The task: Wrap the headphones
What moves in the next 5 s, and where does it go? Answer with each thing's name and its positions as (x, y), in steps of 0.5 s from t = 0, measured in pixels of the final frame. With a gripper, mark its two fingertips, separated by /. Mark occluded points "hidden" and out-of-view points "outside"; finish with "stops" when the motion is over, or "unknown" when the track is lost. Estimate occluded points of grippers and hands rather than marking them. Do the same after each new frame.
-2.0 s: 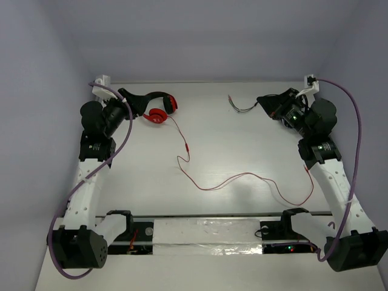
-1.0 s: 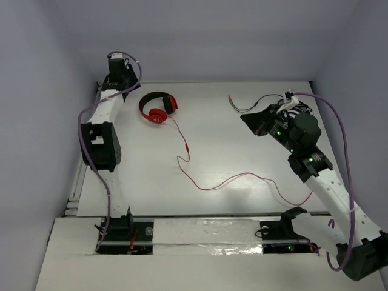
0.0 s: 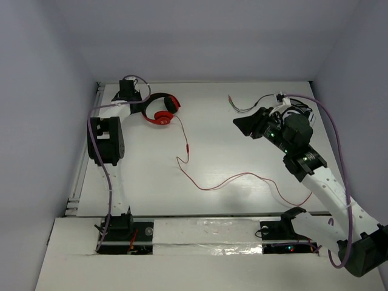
red headphones with cable: (161, 109) (161, 110) (162, 111) (166, 107) (170, 102) (177, 69) (177, 67) (177, 58) (176, 52) (176, 50) (175, 41)
robot's left gripper: (142, 110)/(143, 110) (138, 116)/(148, 113) (144, 113)/(151, 112) (146, 113)/(147, 113) (151, 108)/(153, 107) (160, 73)/(161, 72) (161, 72)/(163, 71) (161, 64)/(162, 63) (160, 57)/(161, 56) (161, 56)/(162, 55) (159, 46)/(160, 45)
robot's right gripper: (233, 120)/(238, 119) (233, 121)/(237, 121) (232, 121)/(236, 120) (232, 120)/(236, 120) (227, 124)/(227, 124) (212, 132)/(222, 129) (199, 136)/(208, 132) (196, 137)/(197, 136) (190, 152)/(197, 147) (191, 154)/(198, 151) (194, 155)/(195, 154)

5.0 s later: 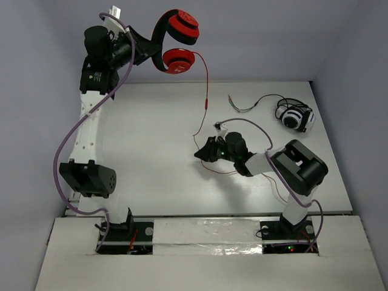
red headphones with cable: (175, 41) (176, 63) (178, 84) (177, 87) (170, 81) (157, 69) (163, 81) (170, 94) (187, 109) (201, 128) (213, 142)
robot's left gripper: (159, 46)/(160, 45) (153, 66)/(154, 65) (153, 101)/(155, 100) (167, 98)/(169, 97) (166, 105)/(168, 105) (128, 71)/(129, 70) (125, 82)/(126, 81) (149, 101)/(150, 100) (170, 118)/(172, 118) (183, 127)/(184, 127) (194, 136)/(196, 136)
robot's right gripper: (194, 155)/(195, 154) (202, 155)/(202, 155) (212, 150)/(212, 150) (196, 161)/(196, 161) (210, 133)/(210, 133) (215, 172)/(215, 172) (217, 175)/(217, 175) (195, 166)/(195, 166) (192, 149)/(192, 149) (211, 110)/(211, 110) (224, 104)/(224, 104)

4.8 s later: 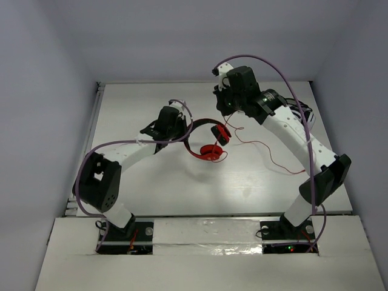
red headphones with cable: (207, 139) (221, 147) (222, 151) (224, 156) (219, 144) (216, 132) (213, 119) (211, 108) (208, 101) (204, 93) (200, 86)
robot's left gripper: (187, 134)/(189, 134) (206, 138)/(208, 139) (213, 129)/(214, 129) (211, 147)/(212, 147) (213, 134)/(214, 135) (202, 122)/(203, 122) (200, 108)/(202, 108) (196, 101)/(198, 101) (194, 98)/(196, 98) (187, 87)/(188, 87) (182, 78)/(184, 78)
robot's right gripper: (219, 106)/(219, 106) (212, 103)/(212, 103) (201, 125)/(201, 125) (218, 101)/(218, 101) (232, 108)/(232, 108) (235, 111)/(235, 111) (232, 117)/(242, 117) (216, 134)/(225, 130) (217, 133)/(222, 132) (232, 117)/(243, 119) (245, 119)/(248, 120)

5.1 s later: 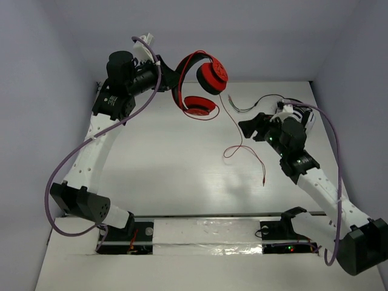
red headphones with cable: (199, 84) (200, 83) (201, 79) (192, 72) (196, 98) (204, 130) (204, 145) (203, 147) (211, 154) (213, 148) (215, 129)
robot's left gripper: (181, 76)/(183, 76) (182, 76)/(184, 76) (182, 73)/(183, 73) (171, 71)/(173, 70) (178, 87)/(180, 86) (180, 125)/(182, 125) (181, 133)/(183, 134) (182, 132)/(184, 133) (195, 135)/(197, 137) (199, 127)/(200, 129) (204, 107)/(206, 109)
robot's right gripper: (239, 122)/(250, 122) (229, 134)/(240, 135) (224, 142)/(224, 142) (211, 154)/(211, 154) (202, 163)/(202, 163) (207, 147)/(207, 147) (218, 145)/(218, 145) (230, 144)/(230, 144) (238, 140)/(238, 140) (234, 125)/(238, 125) (215, 125)/(223, 123)

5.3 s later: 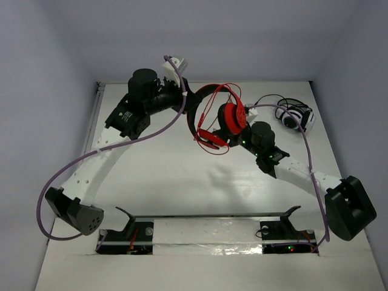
red headphones with cable: (216, 116) (216, 108) (217, 98) (215, 86) (208, 76) (204, 91) (205, 113) (207, 142) (213, 153) (215, 162) (214, 162)
robot's left gripper: (200, 97)/(201, 98) (200, 92)/(202, 92) (198, 85)/(199, 85) (196, 76)/(198, 76) (185, 72)/(187, 72) (172, 88)/(174, 87) (182, 114)/(184, 113) (185, 138)/(187, 138) (191, 148)/(193, 148) (195, 153)/(197, 154) (198, 150)/(199, 151)
robot's right gripper: (212, 132)/(219, 131) (209, 134)/(218, 132) (210, 133)/(213, 133) (210, 138)/(210, 138) (199, 154)/(199, 154) (198, 167)/(198, 167) (195, 165)/(195, 165) (202, 144)/(202, 144) (214, 132)/(214, 132) (219, 131)/(220, 131) (224, 129)/(230, 128)

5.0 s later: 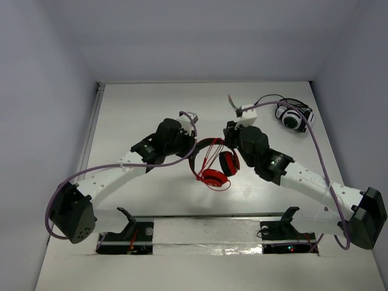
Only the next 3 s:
red headphones with cable: (214, 162) (211, 152) (212, 146) stops
robot's left gripper: (197, 149)/(199, 150) (195, 140)/(197, 141) (193, 138)/(194, 138) (192, 139)/(193, 139) (190, 143)/(192, 143) (181, 138)/(198, 137) (163, 119)/(185, 116)
robot's right gripper: (225, 128)/(231, 127) (230, 127)/(236, 127) (235, 127)/(241, 128) (254, 125)/(262, 128) (255, 132)/(269, 137) (252, 131)/(268, 137) (266, 128)/(266, 128)

